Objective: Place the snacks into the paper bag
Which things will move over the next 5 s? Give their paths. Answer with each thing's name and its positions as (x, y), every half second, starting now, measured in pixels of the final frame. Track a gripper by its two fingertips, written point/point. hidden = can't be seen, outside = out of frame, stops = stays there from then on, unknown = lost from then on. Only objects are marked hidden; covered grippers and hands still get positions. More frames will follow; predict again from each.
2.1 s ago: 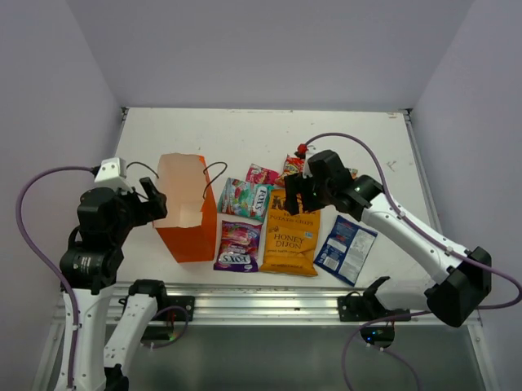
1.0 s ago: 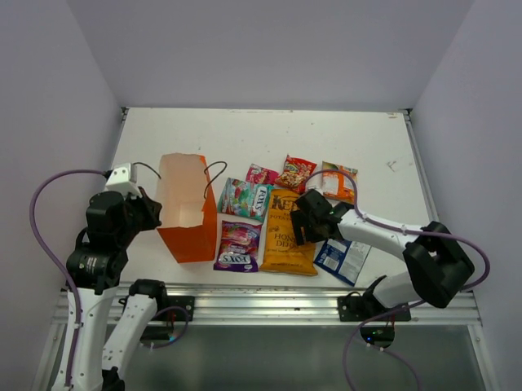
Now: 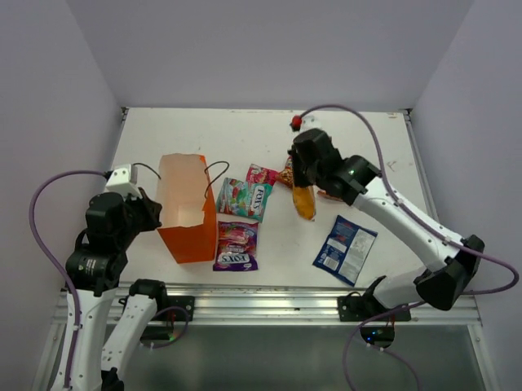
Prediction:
yellow Kettle chips bag: (303, 189) (253, 120) (199, 144) (195, 159) (200, 174) (185, 198) stops
orange snack packet: (338, 182) (338, 182) (338, 182) (338, 182) (338, 182) (338, 182) (338, 182) (338, 182) (335, 182) (301, 170) (187, 144)
robot's right gripper: (296, 174)/(297, 173) (241, 94)/(242, 94) (174, 123)/(174, 123) (177, 149)/(177, 149) (178, 177)/(185, 168) (252, 136)/(285, 120) (314, 164)/(342, 158) (319, 172)/(343, 169) (329, 183)/(335, 182) (295, 153)/(295, 153) (185, 153)/(185, 152)

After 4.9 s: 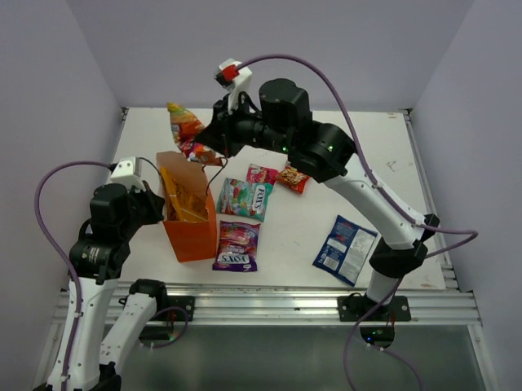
orange snack packet: (191, 135) (169, 187) (195, 206) (202, 213) (203, 214) (205, 214) (205, 214) (205, 214) hidden hidden hidden
blue and white snack bag: (345, 250) (345, 250) (345, 250) (345, 250) (345, 250) (337, 241) (268, 157) (175, 181) (182, 192) stops
robot's right gripper: (198, 136)/(199, 136) (173, 187)/(174, 187) (194, 171)/(218, 155) (307, 236)/(334, 235) (317, 257)/(344, 261) (332, 260)/(333, 260) (259, 163)/(261, 163) (171, 194)/(173, 193) (188, 211)/(191, 210) (185, 198)/(204, 189) (254, 250)/(272, 238)

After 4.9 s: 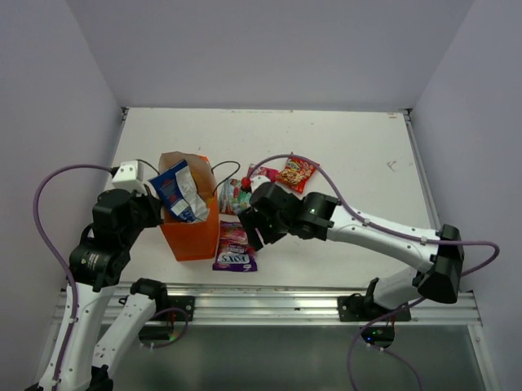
blue and white snack bag: (179, 192) (179, 192) (179, 192) (179, 192) (179, 192) (180, 197) (181, 202) (195, 199) stops
purple Fox's candy bag: (237, 246) (236, 246) (231, 242) (240, 174) (210, 129) (193, 162) (199, 202) (209, 201) stops
teal Fox's candy bag: (245, 199) (245, 199) (245, 199) (245, 199) (245, 199) (245, 199) (245, 199) (245, 199) (245, 199) (243, 198) (251, 171)
robot's right gripper: (250, 241)/(269, 229) (240, 249)/(257, 239) (240, 239)/(240, 239) (254, 181)/(255, 181) (226, 123)/(227, 123) (201, 162)/(201, 162) (186, 194)/(201, 180) (240, 145)/(267, 134) (253, 180)/(273, 175) (250, 202)/(260, 200) (266, 182)/(269, 181)

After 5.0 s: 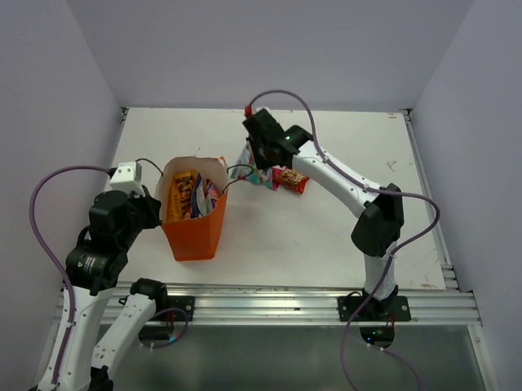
teal Fox's candy bag: (253, 165) (201, 136) (195, 197) (192, 213) stops
red snack packet: (298, 173) (298, 173) (298, 173) (298, 173) (298, 173) (298, 173) (299, 174) (291, 172) (198, 166) (187, 207) (188, 212)
robot's right gripper: (262, 163)/(265, 162) (210, 144)/(213, 142) (198, 191)/(200, 189) (192, 211)/(194, 208) (179, 204)/(200, 180) (288, 126)/(315, 122) (291, 172)/(310, 169) (294, 164)/(295, 164) (195, 153)/(195, 153) (187, 214)/(192, 209) (249, 121)/(272, 115)

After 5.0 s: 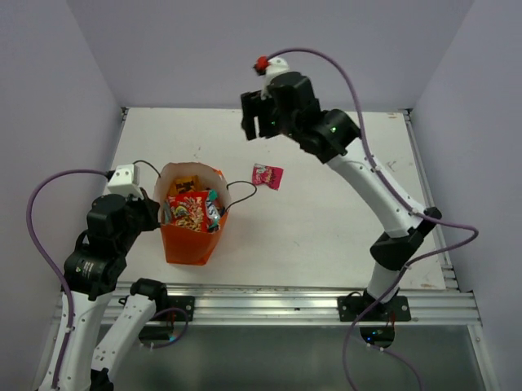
orange paper bag: (191, 213) (191, 213) (191, 213) (191, 213) (191, 213) (192, 213) (192, 213) (192, 212) (203, 211) (233, 208) (257, 208)
yellow Kettle chips bag: (184, 200) (184, 200) (184, 200) (184, 200) (184, 200) (184, 200) (184, 200) (184, 200) (193, 200) hidden (256, 200)
teal Fox's candy bag: (193, 212) (193, 212) (193, 212) (193, 212) (193, 212) (193, 212) (193, 212) (195, 212) (206, 211) (236, 210) (259, 210)
red snack packet: (188, 212) (188, 212) (188, 212) (188, 212) (188, 212) (188, 212) (188, 213) (189, 212) (198, 211) (232, 210) (255, 210)
small pink candy packet: (267, 176) (267, 176) (268, 176) (263, 173) (193, 152) (190, 179) (193, 185) (192, 187) (201, 187) (228, 185) (249, 187)
robot's left gripper: (158, 203)/(158, 203) (158, 203)/(158, 203) (158, 203)/(158, 203) (157, 203)/(157, 203) (157, 203)/(157, 203) (159, 202)/(159, 202) (161, 202)/(161, 202) (160, 202)/(160, 202) (173, 202)/(173, 202) (196, 192)/(196, 192) (237, 205)/(237, 205)
robot's right gripper: (241, 126)/(264, 118) (256, 180)/(273, 175) (255, 179)/(271, 174) (267, 176)/(267, 176) (196, 146)/(196, 146) (197, 195)/(216, 179) (213, 181)/(234, 166) (222, 207)/(235, 197) (233, 201)/(233, 201) (254, 192)/(254, 192) (279, 193)/(279, 193)

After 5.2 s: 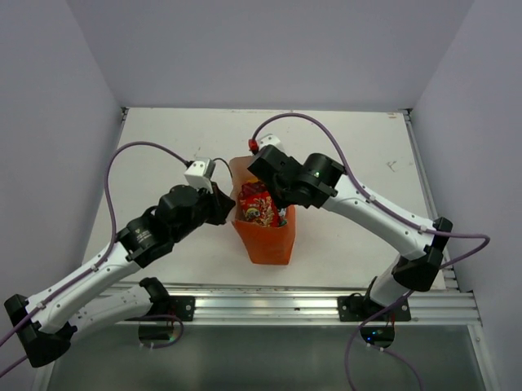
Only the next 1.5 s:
orange paper bag: (263, 209) (267, 210) (278, 211) (277, 211)
yellow Kettle chips bag: (256, 200) (259, 200) (270, 199) (268, 198)
teal Fox's candy bag: (263, 209) (270, 209) (282, 210) (280, 210)
red snack packet: (259, 210) (263, 210) (274, 210) (272, 210)
robot's left gripper: (233, 201)/(233, 201) (228, 192)/(246, 196) (210, 156)/(234, 159) (178, 145)/(206, 144)
robot's right gripper: (282, 194)/(282, 194) (275, 197)/(291, 189) (292, 162)/(318, 154) (336, 153)/(367, 150)

